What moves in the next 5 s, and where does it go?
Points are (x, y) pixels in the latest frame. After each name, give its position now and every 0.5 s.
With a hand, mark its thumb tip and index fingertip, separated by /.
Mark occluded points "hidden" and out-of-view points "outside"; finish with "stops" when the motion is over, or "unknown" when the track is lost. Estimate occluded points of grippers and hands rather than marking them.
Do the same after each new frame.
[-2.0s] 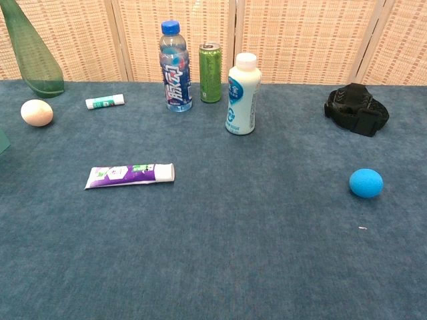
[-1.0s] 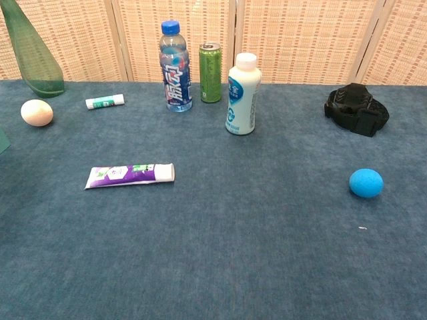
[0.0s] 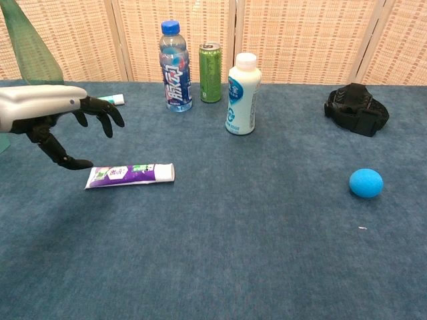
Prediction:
purple toothpaste tube with white flip cap: (131, 175) (131, 175) (131, 175) (131, 175) (128, 169) (127, 170) (127, 170) (126, 171) (122, 168) (114, 159) (120, 146)
left robot hand: (93, 165)/(123, 126) (122, 182)/(149, 143) (136, 184)/(162, 140) (134, 185)/(160, 137) (121, 175)/(145, 129) (129, 178)/(146, 155) (132, 183)/(145, 166) (131, 182)/(140, 166) (131, 175)/(135, 160) (125, 164)/(127, 147) (131, 148)/(138, 126)

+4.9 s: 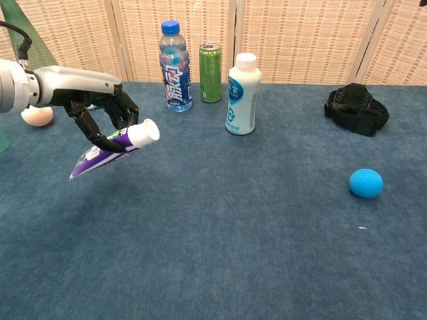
purple toothpaste tube with white flip cap: (115, 147) (143, 140) (158, 139) (162, 138) (166, 135) (167, 134) (169, 133) (171, 131) (171, 130) (177, 129) (182, 125)
left robot hand: (126, 149)/(132, 129) (150, 142)/(162, 115) (164, 141)/(179, 111) (168, 139)/(183, 107) (171, 135)/(186, 103) (173, 134)/(187, 101) (176, 133)/(188, 101) (179, 131)/(190, 99) (178, 129)/(189, 97) (180, 126)/(189, 93) (183, 121)/(185, 85)
right robot hand: outside (334, 84)/(270, 28) (296, 96)/(234, 54) (262, 108)/(202, 74) (242, 112)/(184, 80) (233, 112)/(184, 86) (229, 113)/(192, 92) (226, 115)/(194, 93) (221, 107)/(192, 89) (217, 95)/(190, 75) (214, 81)/(189, 59)

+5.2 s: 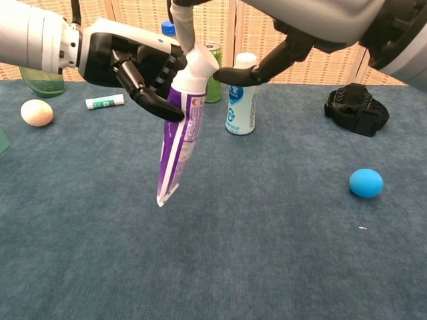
purple toothpaste tube with white flip cap: (184, 122) (177, 110) (168, 102) (162, 98) (158, 96) (162, 107) (159, 104) (155, 113) (146, 136) (137, 156) (138, 177)
left robot hand: (184, 117)/(183, 81) (178, 104)/(186, 71) (171, 96)/(182, 66) (166, 88)/(175, 58) (161, 85)/(170, 55) (166, 97)/(176, 67) (163, 95)/(175, 67) (158, 108)/(172, 83) (150, 137)/(161, 117) (140, 152)/(152, 136) (132, 157)/(157, 140)
right robot hand: (213, 75)/(188, 51) (223, 67)/(198, 41) (235, 70)/(213, 48) (252, 74)/(231, 52) (260, 79)/(239, 57) (250, 92)/(228, 71) (254, 102)/(232, 82) (283, 77)/(262, 54) (329, 33)/(309, 8) (352, 23)/(332, 0) (361, 18)/(344, 0)

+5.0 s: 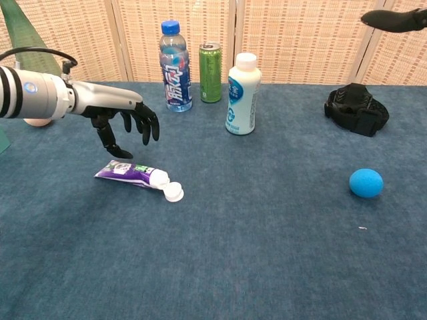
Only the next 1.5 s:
left robot hand: (132, 157)/(157, 140) (95, 93)/(117, 79) (0, 81)/(5, 62) outside

